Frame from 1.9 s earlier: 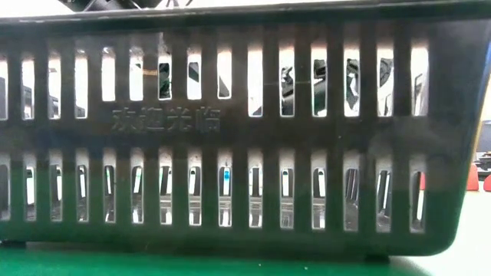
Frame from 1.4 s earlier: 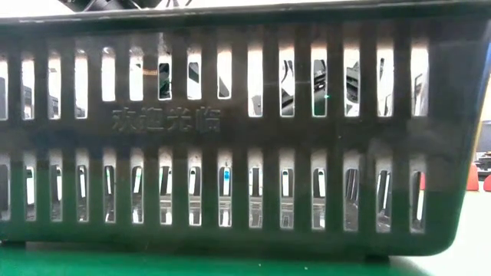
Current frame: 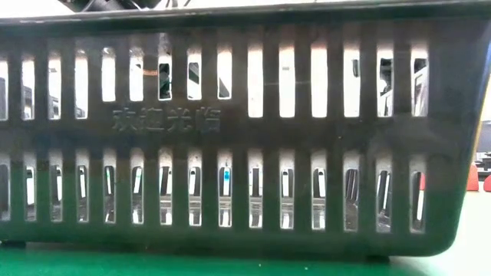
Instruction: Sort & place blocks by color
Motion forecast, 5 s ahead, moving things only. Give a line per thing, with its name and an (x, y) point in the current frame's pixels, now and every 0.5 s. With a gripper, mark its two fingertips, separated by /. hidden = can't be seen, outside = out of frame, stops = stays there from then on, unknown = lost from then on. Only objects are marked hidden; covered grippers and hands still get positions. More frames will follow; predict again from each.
red arch block: (449, 178) (449, 178) (449, 178) (449, 178) hidden hidden hidden hidden hidden (249, 2) (246, 2)
right gripper: (433, 150)/(464, 150) (433, 166)/(464, 166) (437, 174)/(461, 174) (440, 175)/(457, 175) outside outside outside outside outside (257, 4)/(272, 4) (266, 4)/(282, 4)

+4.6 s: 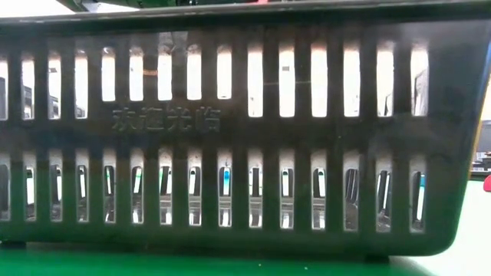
red arch block: (249, 2) (245, 2) hidden (165, 6) (202, 63) (265, 157) (290, 195) stops
left gripper: (242, 9)/(257, 9) (234, 9)/(249, 9) outside (127, 19)/(192, 15) (138, 17)/(200, 13) (157, 13)/(213, 10) (162, 10)/(216, 8) outside outside outside outside
right gripper: (257, 4)/(272, 4) (269, 4)/(284, 4) outside outside outside outside outside outside outside outside outside

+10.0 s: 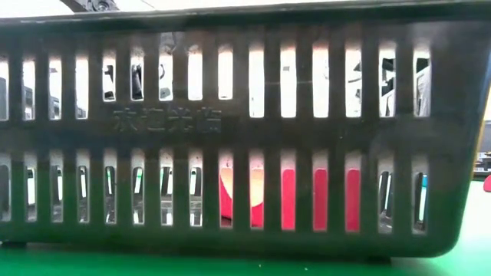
blue block: (423, 181) (423, 181) (423, 181) (423, 181) hidden hidden (292, 4) (286, 3) hidden hidden hidden
right gripper: outside outside (430, 175)/(453, 175) (430, 176)/(448, 176) (430, 146)/(445, 146) outside (292, 6)/(307, 6) (287, 5)/(302, 5) outside outside outside

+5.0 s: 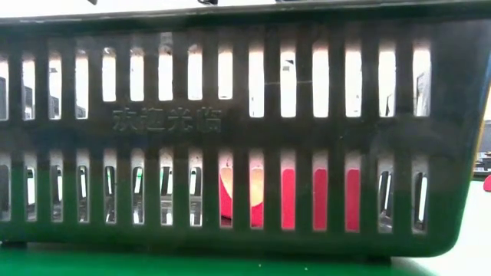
left gripper: outside outside (245, 57)/(261, 50) outside outside outside outside outside outside outside (234, 12)/(253, 12)

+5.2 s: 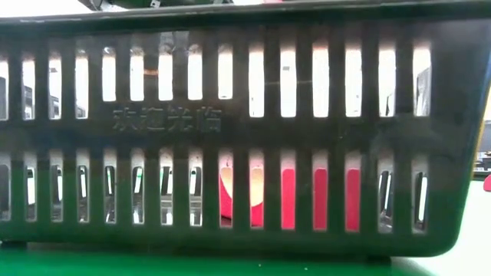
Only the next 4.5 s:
red block: (272, 3) hidden hidden hidden hidden hidden (222, 2) (176, 2) hidden (196, 34)
left gripper: (234, 12)/(253, 12) (253, 9)/(269, 9) (256, 11)/(271, 11) (257, 12)/(272, 12) (257, 12)/(272, 12) (257, 12)/(272, 12) (229, 9)/(247, 9) outside outside (150, 15)/(192, 15)

